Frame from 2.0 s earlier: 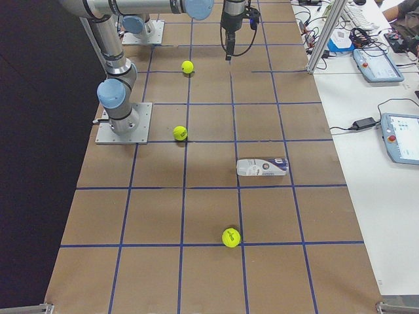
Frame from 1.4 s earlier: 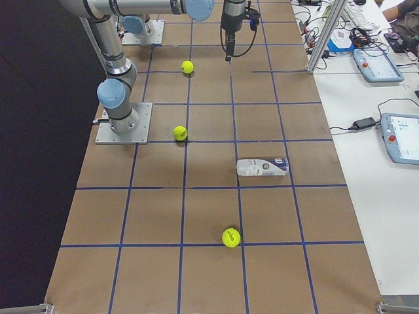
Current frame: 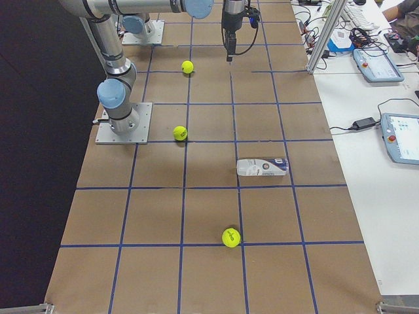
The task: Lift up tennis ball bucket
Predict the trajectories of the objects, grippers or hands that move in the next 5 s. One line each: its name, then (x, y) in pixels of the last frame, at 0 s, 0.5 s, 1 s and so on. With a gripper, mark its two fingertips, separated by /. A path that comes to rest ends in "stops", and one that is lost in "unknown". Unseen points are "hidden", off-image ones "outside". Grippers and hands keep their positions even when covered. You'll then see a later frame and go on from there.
clear tennis ball can with white and blue label: (263, 167) (263, 167) (263, 167) (263, 167) (263, 167) (263, 167) (263, 167) (264, 165) (266, 161) (268, 157) (266, 137)
robot's right gripper: (227, 48)/(229, 61) (226, 48)/(228, 61) (228, 48)/(229, 61) (248, 71)/(248, 86) (281, 105)/(283, 120) (295, 137)/(299, 152) (288, 152)/(293, 168) (282, 156)/(289, 171) (279, 157)/(285, 172) (284, 154)/(290, 166) (289, 112)/(298, 121)

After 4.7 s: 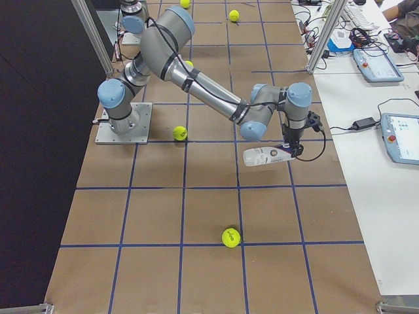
clear tennis ball can with white and blue label: (268, 155) (264, 127) (260, 98) (256, 70) (251, 64) (245, 65) (240, 68) stops
robot's left gripper: outside outside outside outside outside outside outside outside outside (235, 25)/(237, 28) (238, 47)/(240, 47)
robot's right gripper: (288, 145)/(294, 156) (283, 91)/(294, 98) (259, 59)/(271, 62) (250, 52)/(261, 51) (243, 48)/(254, 46) (236, 49)/(248, 48) (234, 49)/(249, 49) (243, 52)/(259, 55) (245, 54)/(261, 60) (247, 52)/(261, 61) (250, 51)/(262, 60)

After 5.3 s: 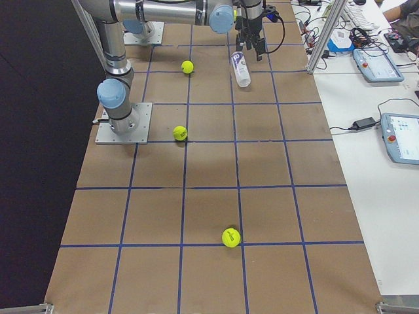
clear tennis ball can with white and blue label: (240, 69) (241, 68) (247, 56) (253, 44) (254, 40) (254, 38) (254, 39) stops
robot's left gripper: (237, 52)/(240, 50) (236, 57)/(239, 54) (240, 49)/(241, 48) (249, 28)/(250, 28) (255, 24)/(256, 24) (251, 24)/(251, 25) (251, 31)/(250, 31) (251, 32)/(250, 35) (253, 17)/(248, 27) (237, 2)/(233, 12) outside/(218, 1)

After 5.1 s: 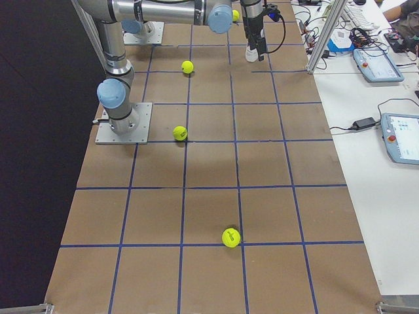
robot's right gripper: (253, 50)/(261, 60) (253, 50)/(261, 60) (253, 50)/(261, 60) (250, 51)/(258, 61) (240, 48)/(245, 60) (233, 37)/(236, 50) (228, 34)/(230, 47) stops

